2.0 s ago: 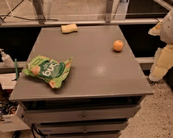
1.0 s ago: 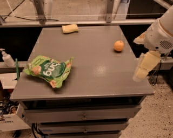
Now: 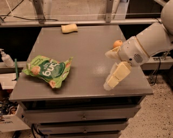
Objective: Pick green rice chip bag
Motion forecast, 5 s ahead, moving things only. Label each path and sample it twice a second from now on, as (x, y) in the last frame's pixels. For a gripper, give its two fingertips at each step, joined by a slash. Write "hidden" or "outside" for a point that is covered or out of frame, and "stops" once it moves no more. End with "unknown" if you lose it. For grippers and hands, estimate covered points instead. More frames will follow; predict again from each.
green rice chip bag: (49, 71) (49, 71) (49, 71) (49, 71) (49, 71) (48, 71) (44, 71) (40, 69) stops
robot gripper: (105, 54)/(106, 88) (104, 54)/(104, 88) (101, 55)/(98, 87) (88, 51)/(80, 81) (77, 51)/(65, 77) (71, 55)/(60, 81) (67, 59)/(58, 82) (63, 65)/(59, 75) (64, 67)/(64, 70) (67, 64)/(67, 65) (67, 57)/(66, 66)

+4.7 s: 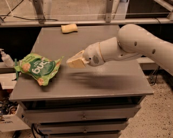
green rice chip bag: (39, 69) (39, 69) (39, 69) (39, 69) (39, 69) (39, 69) (39, 69) (38, 70) (34, 70) (25, 69) (11, 62)
robot gripper: (67, 61)/(67, 63) (67, 54)/(66, 68) (68, 47)/(66, 73) (66, 43)/(66, 77) (59, 47)/(66, 80) (52, 50)/(65, 83) (49, 56)/(63, 84) (49, 63)/(59, 83) (46, 66)/(51, 77) (39, 66)/(39, 71) (24, 59)/(23, 65)

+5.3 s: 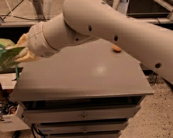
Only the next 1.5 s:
green rice chip bag: (3, 55) (7, 32) (25, 21) (41, 17)
robot gripper: (14, 53)/(14, 59) (22, 29)/(22, 37) (40, 16)/(39, 23) (55, 11)/(55, 16)

